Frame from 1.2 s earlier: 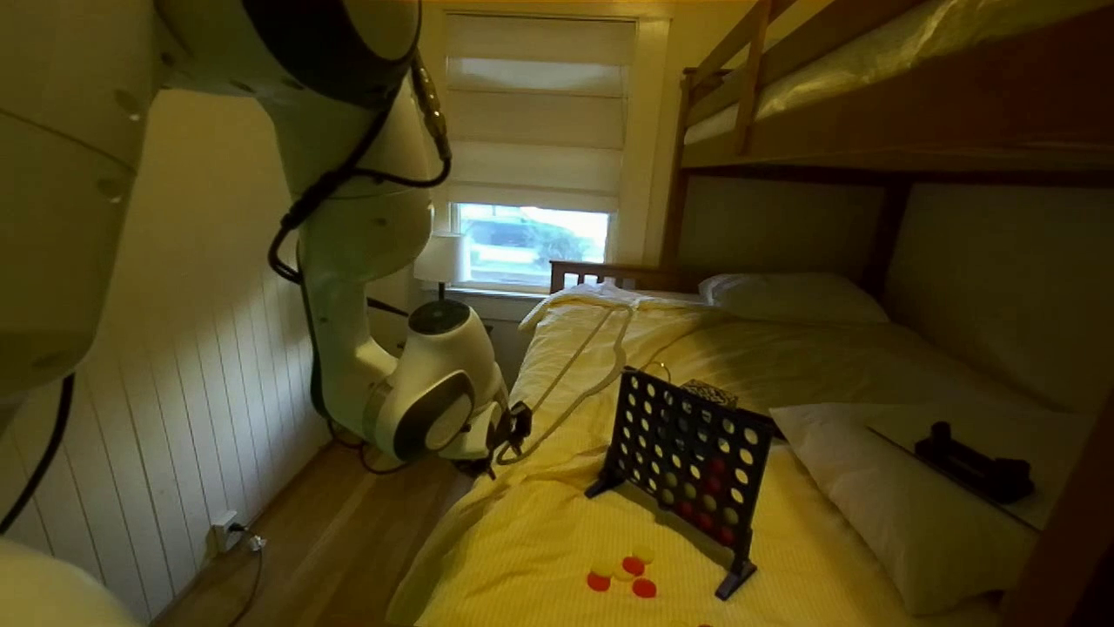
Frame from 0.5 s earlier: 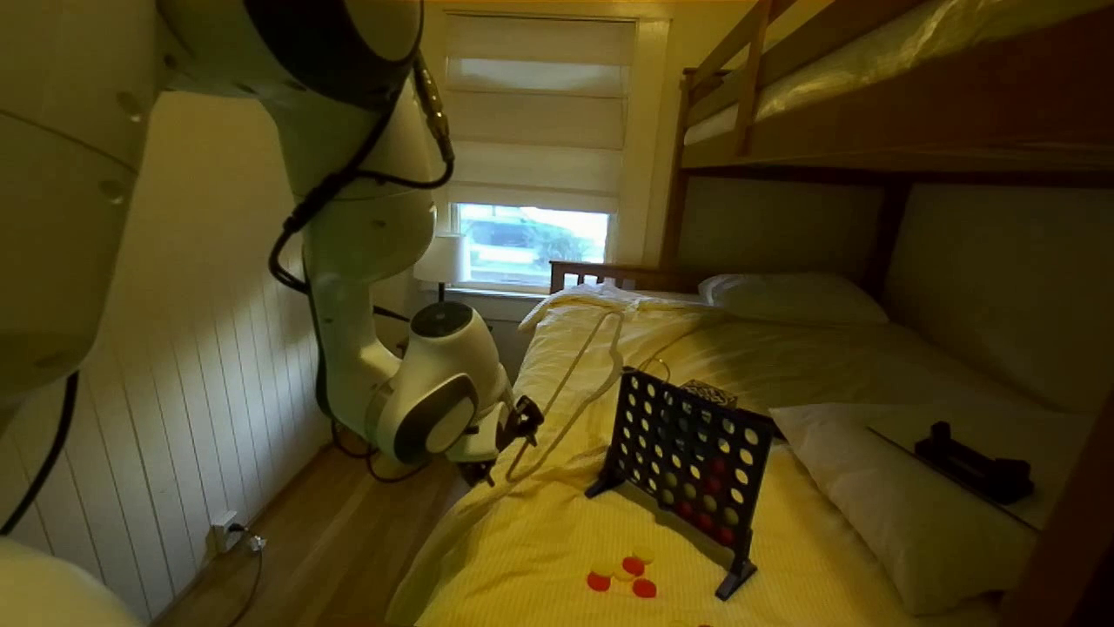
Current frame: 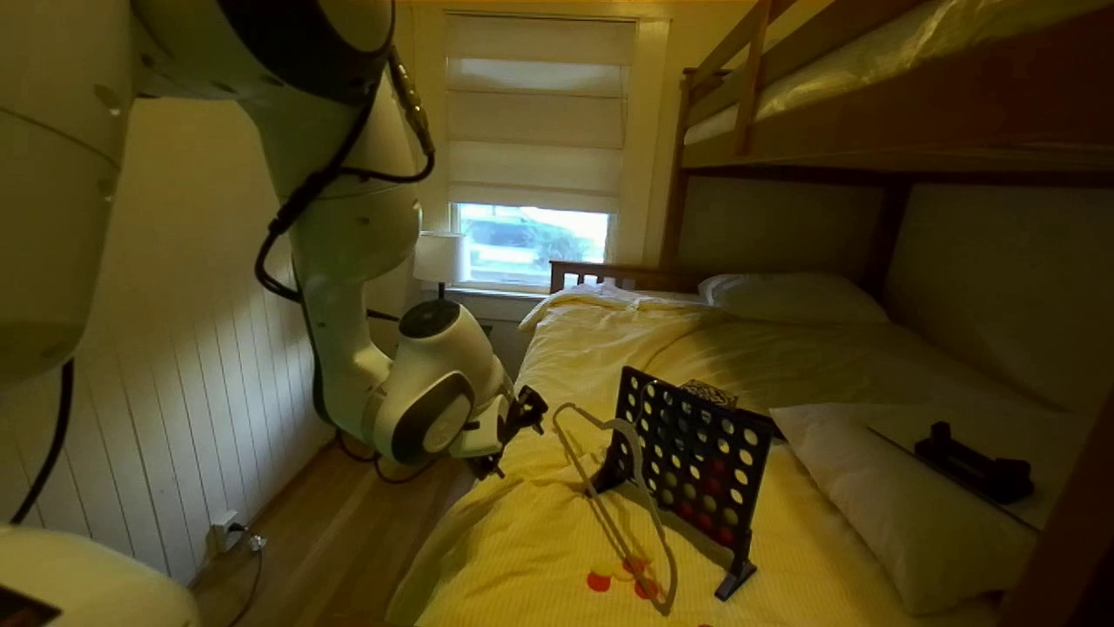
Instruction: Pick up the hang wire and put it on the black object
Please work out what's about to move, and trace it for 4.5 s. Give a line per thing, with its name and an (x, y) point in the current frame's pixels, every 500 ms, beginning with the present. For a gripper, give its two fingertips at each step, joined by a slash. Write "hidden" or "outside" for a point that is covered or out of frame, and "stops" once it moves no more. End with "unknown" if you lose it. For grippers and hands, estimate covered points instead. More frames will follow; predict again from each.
gripper: (500, 471)/(535, 432) (503, 464)/(536, 423) (518, 460)/(549, 416) (546, 450)/(579, 404) (546, 405)/(576, 358) (543, 404)/(574, 357) (526, 390)/(569, 354) (522, 395)/(576, 375) (532, 415)/(590, 414) (572, 400)/(631, 412)

